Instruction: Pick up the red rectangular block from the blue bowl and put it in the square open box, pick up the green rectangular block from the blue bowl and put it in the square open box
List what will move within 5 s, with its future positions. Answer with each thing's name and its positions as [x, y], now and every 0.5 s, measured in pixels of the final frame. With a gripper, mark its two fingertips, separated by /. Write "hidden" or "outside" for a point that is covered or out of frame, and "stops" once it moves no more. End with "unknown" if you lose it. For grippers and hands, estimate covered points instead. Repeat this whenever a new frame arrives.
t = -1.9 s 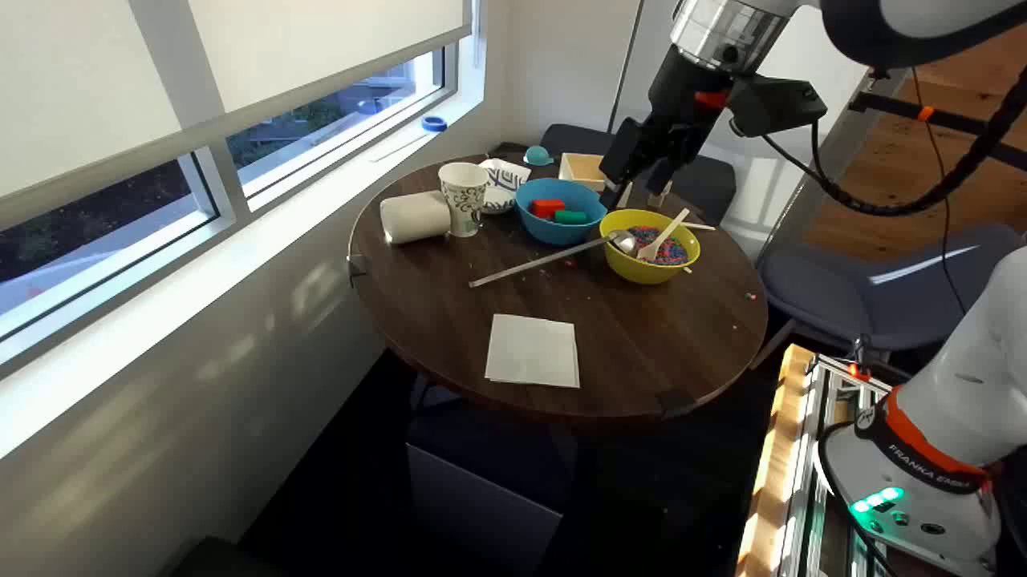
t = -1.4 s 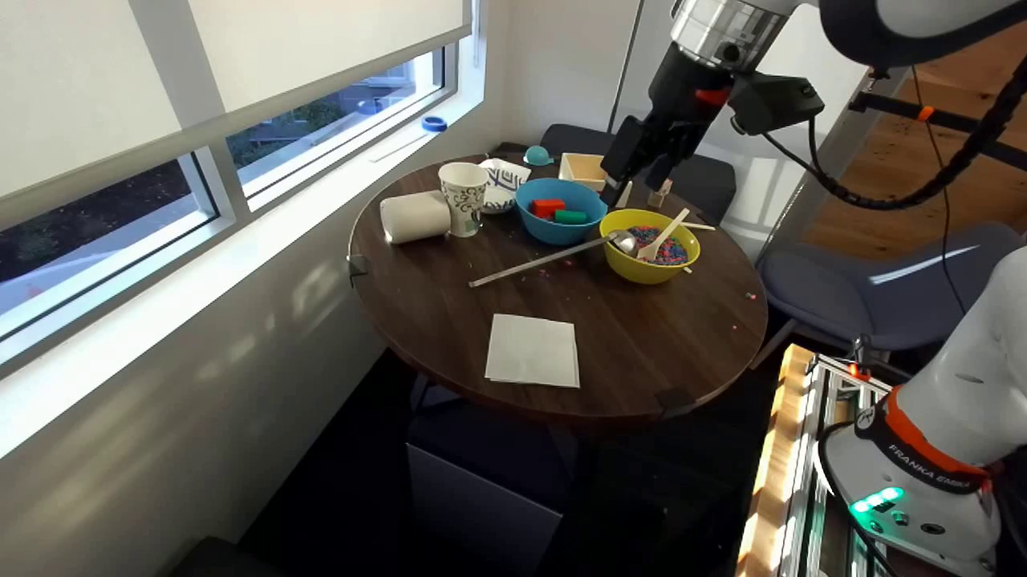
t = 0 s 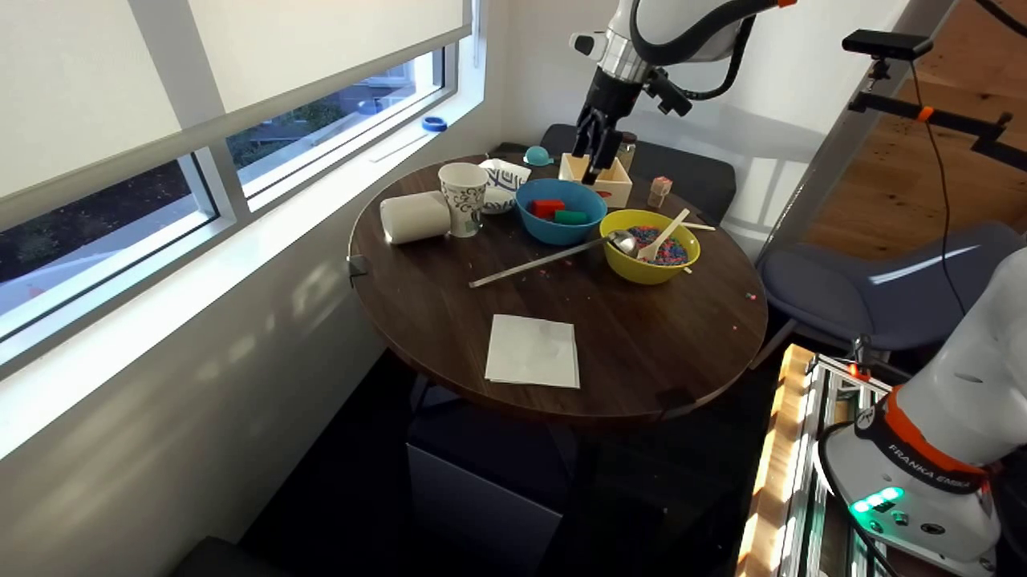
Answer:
gripper: [577, 157]/[588, 183] [574, 157]/[584, 183] [567, 171]/[577, 195] [551, 183]/[560, 208] [546, 192]/[553, 215] [538, 197]/[545, 219] [536, 201]/[544, 223] [536, 205]/[543, 222] [537, 205]/[543, 219] stops

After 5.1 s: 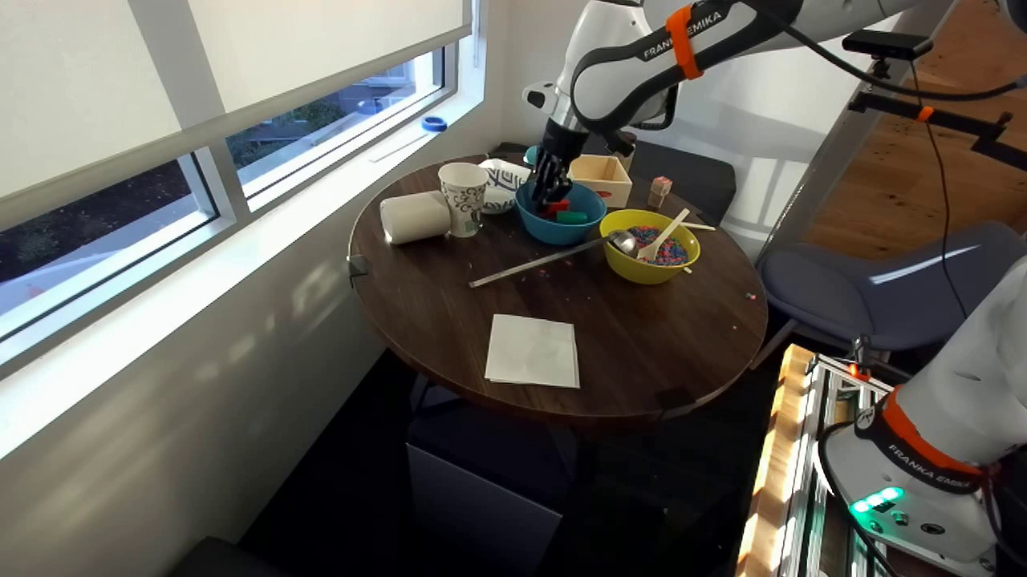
red rectangular block: [554, 205] [554, 187] [579, 155] [596, 163] [613, 171] [605, 176] hidden hidden hidden hidden hidden
gripper: [537, 201]/[542, 211] [537, 181]/[541, 191] [563, 146]/[564, 156] [597, 146]/[595, 154] [601, 166]/[599, 174] [592, 170]/[589, 178] [584, 151]/[578, 170] [584, 138]/[574, 155] [565, 146]/[558, 163] [563, 175]/[561, 194] [564, 196]/[564, 216]

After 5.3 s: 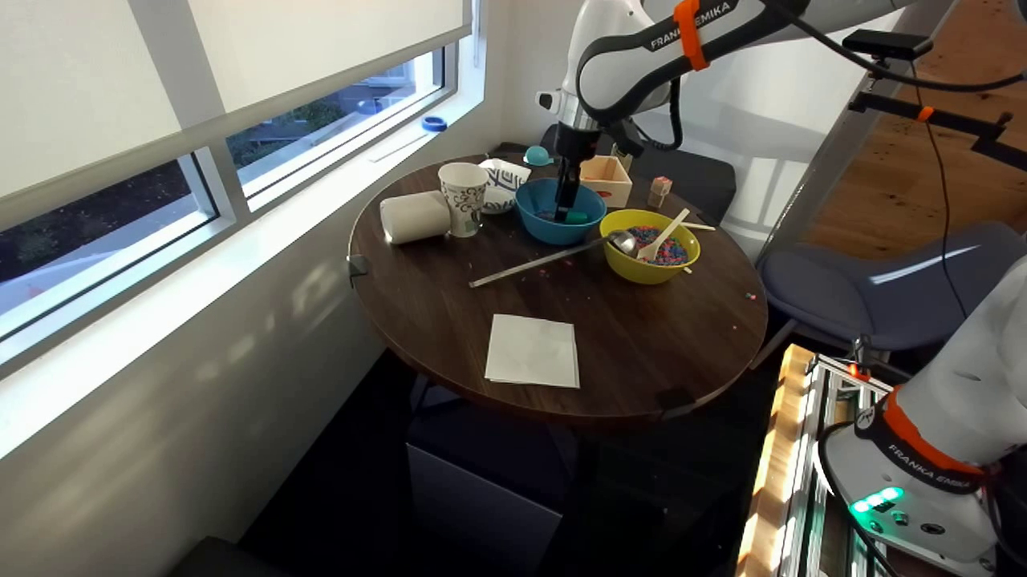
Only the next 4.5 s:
green rectangular block: [570, 218] [570, 218] [570, 217] [568, 198] [583, 173] [600, 160] [609, 167] [608, 177] [603, 179] [597, 181]
gripper: [560, 203]/[561, 220] [561, 211]/[562, 226] [559, 213]/[560, 222] [556, 195]/[556, 204] [567, 167]/[567, 177] [597, 145]/[594, 154] [604, 164]/[600, 172] [604, 165]/[597, 179] [598, 142]/[585, 162] [589, 127]/[575, 143]

